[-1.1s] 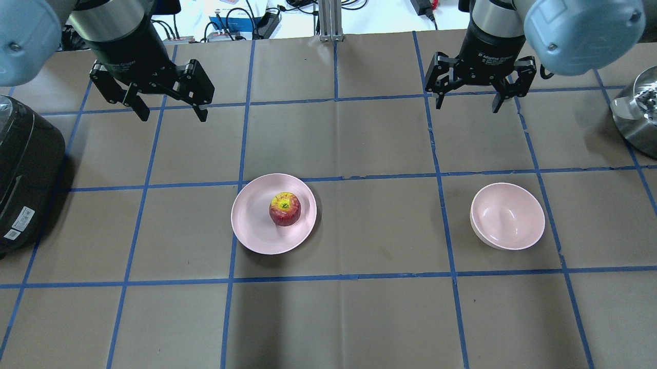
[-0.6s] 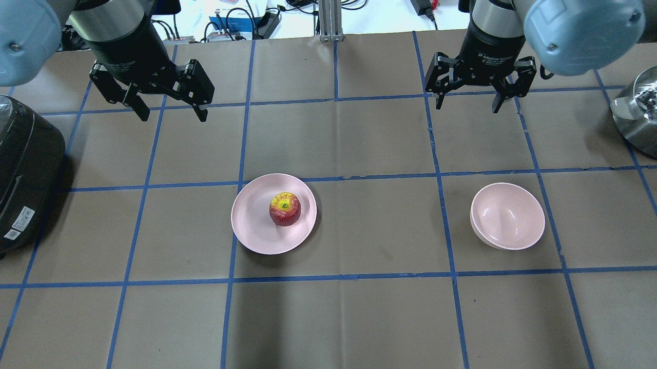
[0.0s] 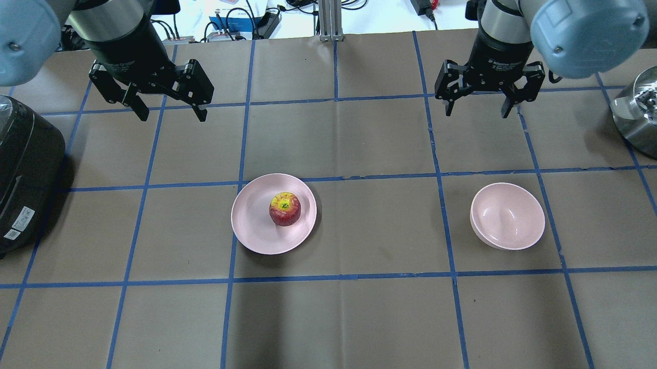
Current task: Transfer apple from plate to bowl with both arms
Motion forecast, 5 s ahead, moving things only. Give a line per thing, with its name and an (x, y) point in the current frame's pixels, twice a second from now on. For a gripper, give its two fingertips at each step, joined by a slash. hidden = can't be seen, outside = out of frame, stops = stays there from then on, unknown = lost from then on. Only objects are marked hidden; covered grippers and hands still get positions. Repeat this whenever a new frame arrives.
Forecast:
pink bowl: (507, 216) (507, 216) (507, 216) (503, 211) (497, 204) (473, 194) (432, 191) (399, 201) stops
robot's left gripper: (149, 117)/(203, 117) (150, 117)/(203, 118) (150, 117)/(203, 117) (149, 117)/(202, 117) (149, 117)/(202, 117) (152, 118)/(205, 118) (170, 132)/(221, 133) (233, 161)/(279, 163) (276, 195)/(314, 203) (277, 194)/(307, 216) (274, 192)/(300, 219)
robot's right gripper: (453, 112)/(503, 115) (500, 150)/(547, 152) (507, 178)/(549, 178) (510, 195)/(549, 193) (525, 201)/(530, 200) (513, 191)/(515, 191) (460, 192)/(462, 192) (428, 202)/(431, 203) (420, 193)/(440, 198) (441, 140)/(484, 148) (466, 91)/(516, 100)

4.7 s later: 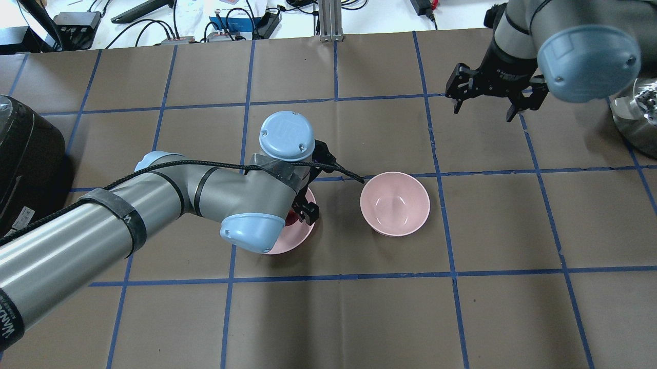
red-yellow apple: (285, 209) hidden hidden (287, 192) (325, 181) (371, 180) (394, 189) (394, 195) stops
robot's left gripper: (275, 192)/(303, 217) (276, 191)/(300, 218) (280, 191)/(299, 216) (277, 187)/(297, 206) (305, 162)/(334, 167) (357, 178)/(387, 172) (374, 188)/(406, 175) (365, 176)/(405, 161) (298, 153)/(345, 144) (208, 145)/(259, 144) (159, 140)/(211, 143)
robot's right gripper: (457, 111)/(505, 119) (465, 90)/(516, 99) (463, 93)/(513, 102) (467, 95)/(517, 103) (470, 100)/(521, 106) (477, 101)/(528, 105) (487, 102)/(539, 104) (487, 103)/(539, 106) (485, 102)/(538, 104) (453, 99)/(505, 103) (448, 100)/(500, 103)

